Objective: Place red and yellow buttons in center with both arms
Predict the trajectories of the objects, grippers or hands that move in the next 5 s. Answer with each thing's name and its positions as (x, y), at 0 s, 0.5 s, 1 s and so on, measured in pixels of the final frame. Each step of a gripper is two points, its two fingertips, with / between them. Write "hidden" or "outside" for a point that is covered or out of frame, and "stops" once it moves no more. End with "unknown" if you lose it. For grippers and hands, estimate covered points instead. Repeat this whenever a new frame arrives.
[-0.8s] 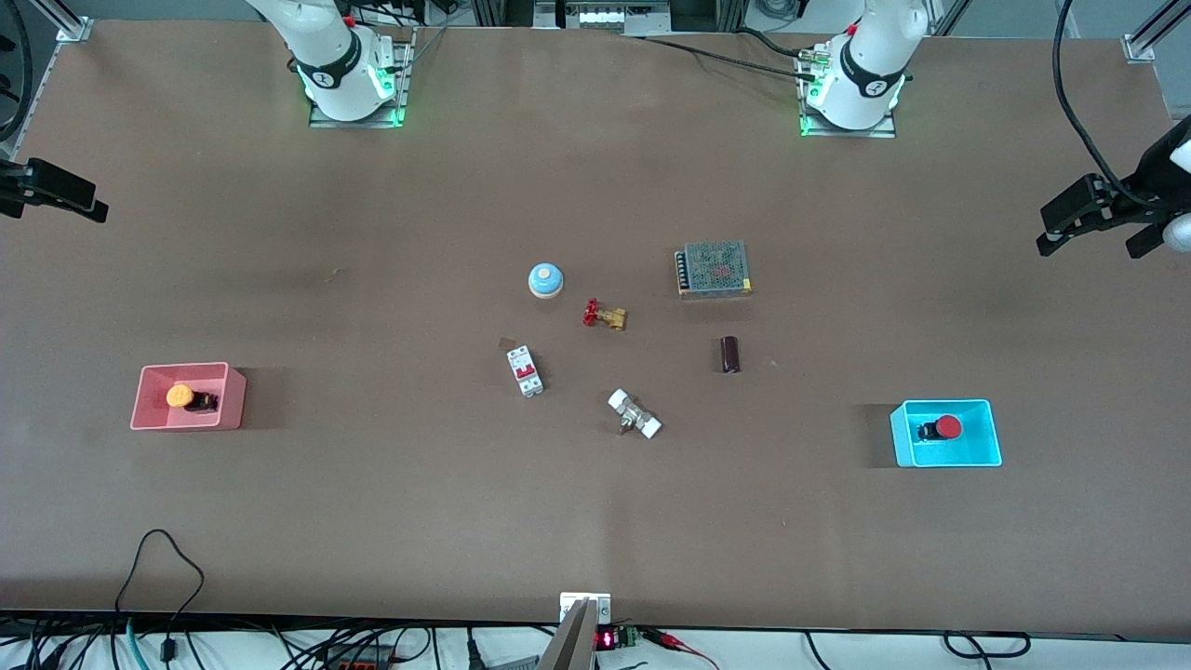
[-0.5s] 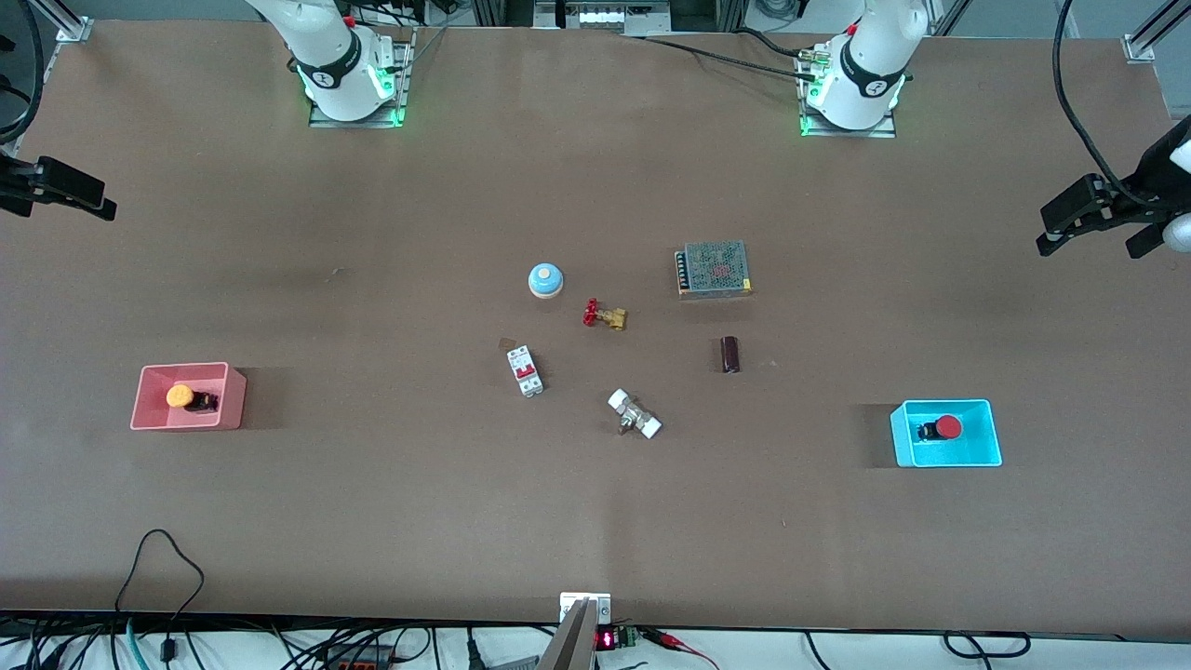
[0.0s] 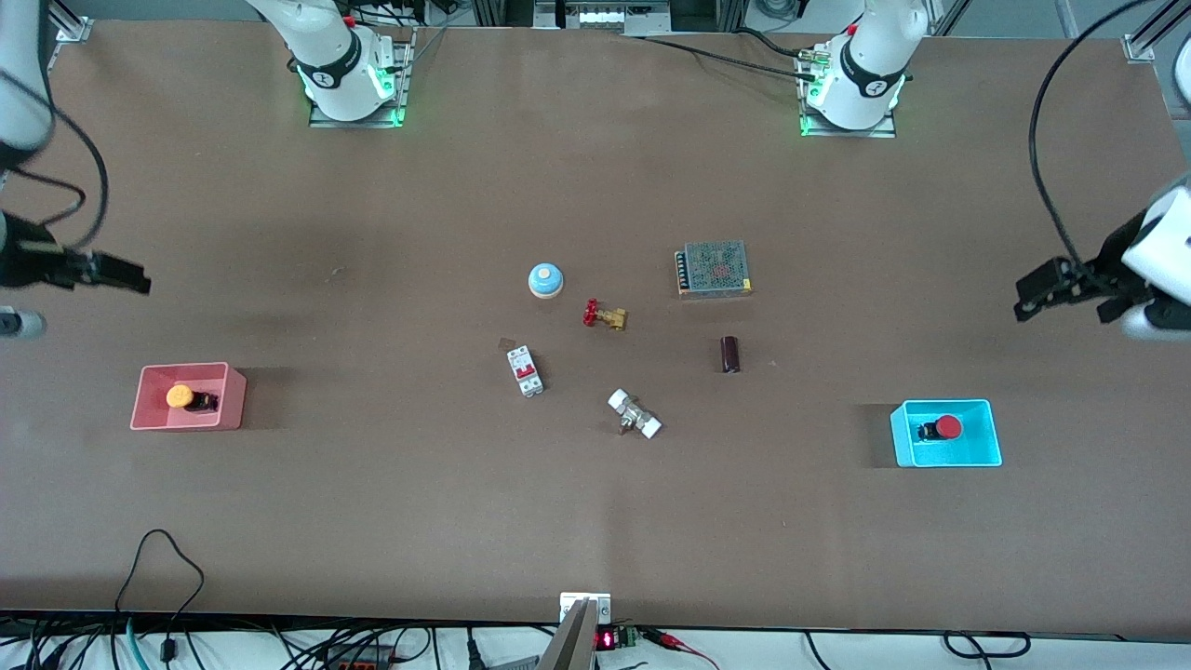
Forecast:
yellow push button: (190, 398) (190, 398) (190, 398) (190, 398) (190, 398) (190, 398) (190, 397) (179, 394) (161, 388) (245, 387) (340, 379)
red push button: (940, 428) (940, 428) (940, 428) (940, 428) (940, 428) (941, 428) (957, 428) (921, 420) (831, 409) (787, 411) (787, 411)
robot's left gripper: (1020, 313)/(1097, 314) (981, 390)/(1047, 390) (949, 416)/(1007, 416) (929, 425)/(982, 425) (923, 425)/(971, 424) (934, 427)/(957, 426) (961, 434)/(986, 434) (913, 416)/(938, 415) (823, 406)/(846, 402) (776, 409)/(798, 405) (770, 411)/(808, 404)
robot's right gripper: (74, 279)/(143, 284) (107, 361)/(167, 362) (131, 386)/(188, 382) (145, 397)/(199, 391) (151, 401)/(205, 394) (159, 400)/(212, 393) (168, 399)/(212, 394) (180, 399)/(203, 396) (140, 388)/(166, 385) (242, 383)/(265, 377) (363, 375)/(386, 371)

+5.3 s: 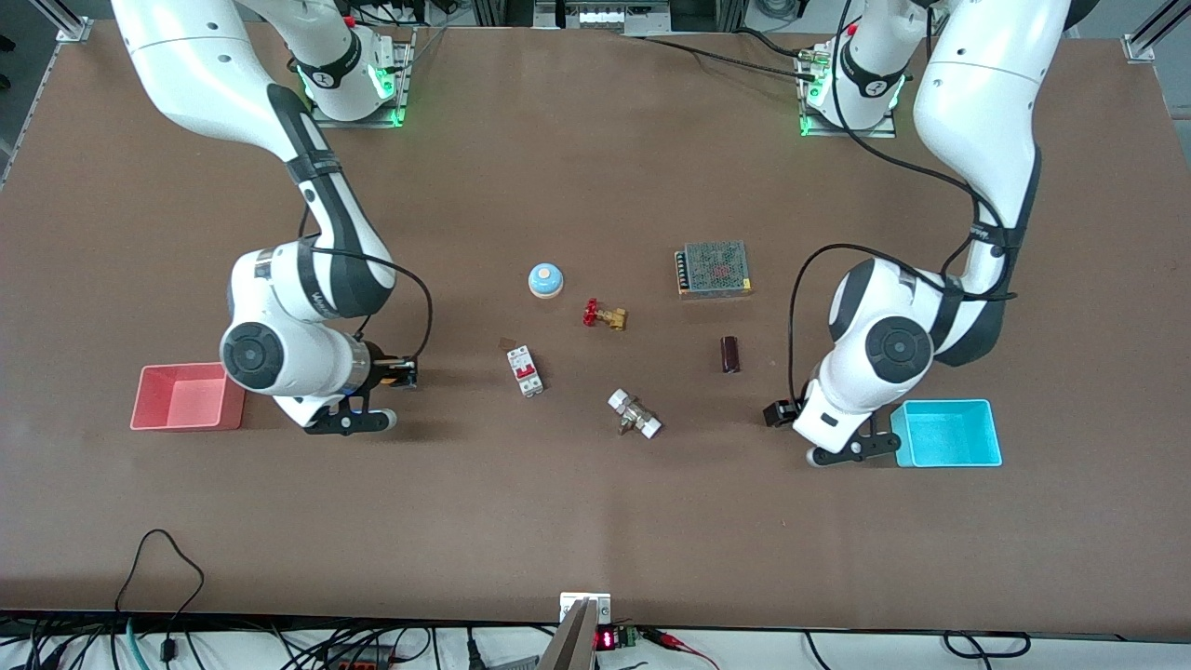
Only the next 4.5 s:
yellow push button: (394, 374) (427, 373) stops
robot's left gripper: (776, 421)/(827, 411) (850, 422)/(907, 414) (937, 381)/(1004, 381) (975, 328)/(1050, 333) (991, 297)/(1068, 303) (991, 290)/(1068, 297) (1017, 279)/(1099, 284) (1044, 257)/(1132, 261) (1035, 249)/(1119, 253) (1037, 245)/(1119, 250)
robot's right gripper: (386, 372)/(408, 370) (423, 373)/(445, 374) (419, 371)/(451, 374) (405, 382)/(456, 388) (281, 368)/(340, 382) (180, 346)/(245, 358) (148, 345)/(215, 354) (59, 266)/(131, 271) (72, 244)/(145, 248) (59, 216)/(134, 219)

